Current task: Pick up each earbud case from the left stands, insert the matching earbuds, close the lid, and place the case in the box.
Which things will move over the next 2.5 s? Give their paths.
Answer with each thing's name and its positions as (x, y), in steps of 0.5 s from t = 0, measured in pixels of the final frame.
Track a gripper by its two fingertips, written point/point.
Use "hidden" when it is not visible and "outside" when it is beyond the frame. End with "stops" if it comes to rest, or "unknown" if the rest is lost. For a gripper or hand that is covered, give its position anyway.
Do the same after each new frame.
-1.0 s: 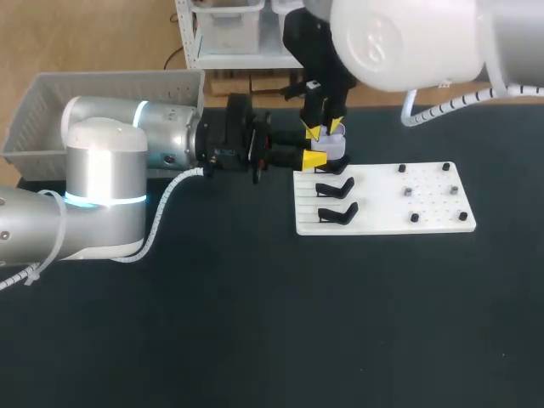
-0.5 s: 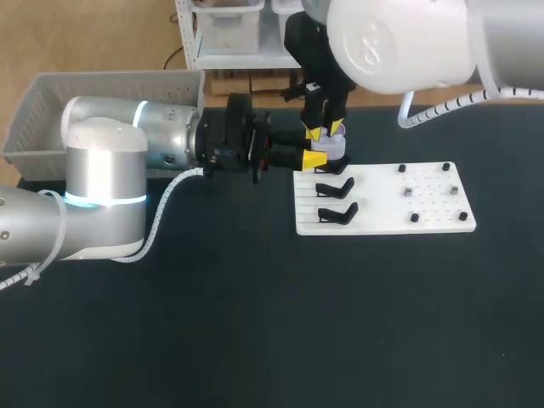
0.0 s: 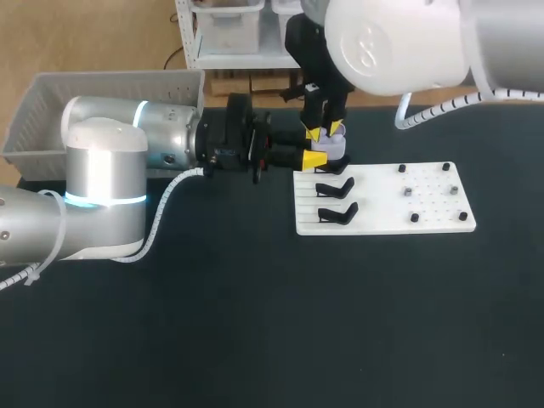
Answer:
robot's right gripper: (317, 137)/(326, 134) (317, 140)/(327, 137) (308, 124)/(348, 116) (322, 93)/(379, 96) (336, 125)/(391, 128) (342, 109)/(400, 112)

